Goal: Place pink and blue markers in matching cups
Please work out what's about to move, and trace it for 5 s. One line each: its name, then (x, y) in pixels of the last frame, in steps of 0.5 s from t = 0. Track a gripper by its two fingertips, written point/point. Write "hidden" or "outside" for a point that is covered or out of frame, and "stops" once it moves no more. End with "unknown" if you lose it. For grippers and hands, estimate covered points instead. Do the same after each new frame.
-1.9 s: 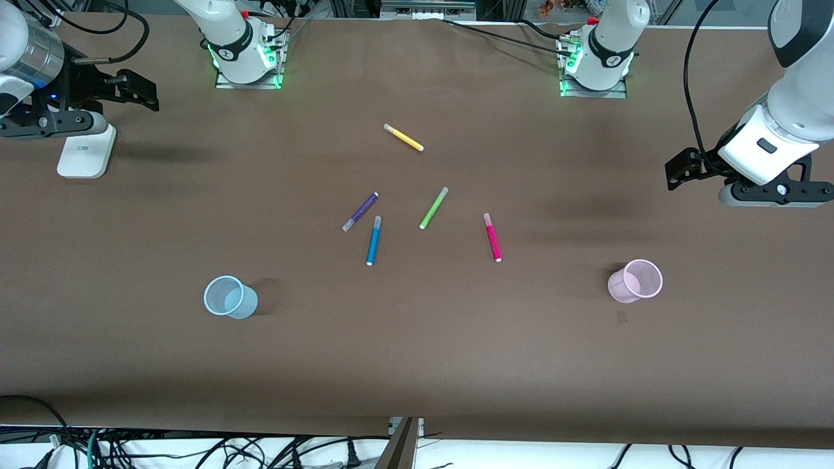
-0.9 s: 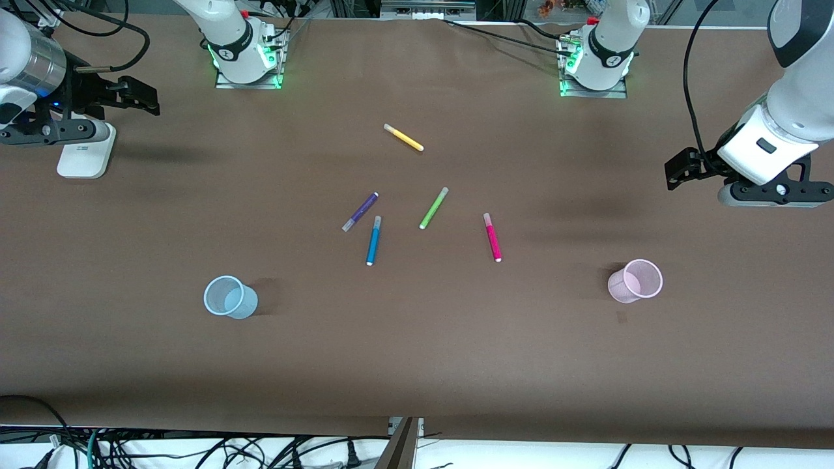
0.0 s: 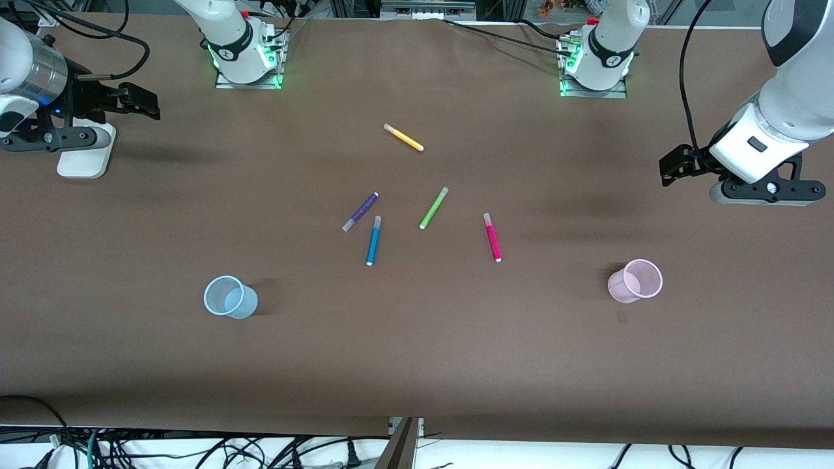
blue marker: (374, 241) (374, 241) (374, 241) (374, 241) (374, 241) (374, 241) (374, 241) (374, 241) (366, 245) (321, 248) (259, 250)
pink marker: (493, 237) (493, 237) (493, 237) (493, 237) (493, 237) (493, 237) (493, 237) (493, 237) (492, 238) (512, 237) (559, 234)
robot's left gripper: (666, 181)/(718, 182) (665, 181)/(717, 182) (662, 177)/(714, 179) (630, 170)/(680, 172) (595, 190)/(640, 193) (538, 228)/(577, 225) (494, 231)/(529, 228) (473, 218)/(504, 217) (480, 221)/(495, 221) (494, 215)/(501, 215) (550, 210)/(557, 210)
robot's right gripper: (105, 118)/(155, 115) (112, 125)/(162, 121) (185, 158)/(233, 158) (266, 195)/(308, 197) (327, 215)/(363, 218) (340, 230)/(374, 233) (354, 234)/(385, 237) (366, 236)/(379, 238) (368, 241)/(374, 241) (325, 240)/(331, 241) (251, 244)/(258, 245)

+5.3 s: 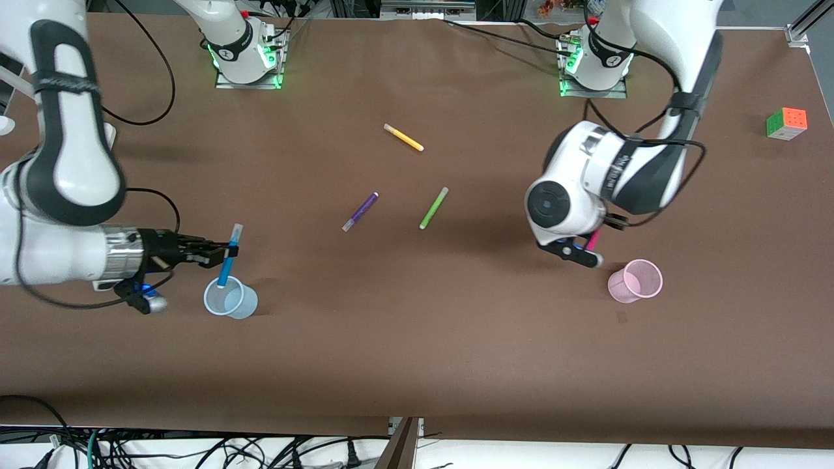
blue marker: (229, 255) (209, 261) (219, 267) (223, 270) (228, 287) (231, 297) stops
pink marker: (597, 233) (637, 263) (650, 279) hidden hidden (642, 276) stops
robot's left gripper: (599, 214)/(606, 216) (669, 229)/(675, 234) (685, 252)/(690, 258) (675, 246)/(698, 271) (661, 234)/(701, 259) (667, 213)/(718, 229) (700, 183)/(756, 188) (705, 174)/(755, 173) (689, 172)/(739, 173) stops
robot's right gripper: (231, 249)/(236, 251) (212, 254)/(213, 258) (222, 259)/(222, 263) (225, 259)/(226, 264) (218, 257)/(218, 271) (152, 220)/(170, 227) (92, 134)/(134, 139) (140, 103)/(188, 111) (139, 107)/(188, 116) (135, 108)/(185, 118) (122, 116)/(172, 123)

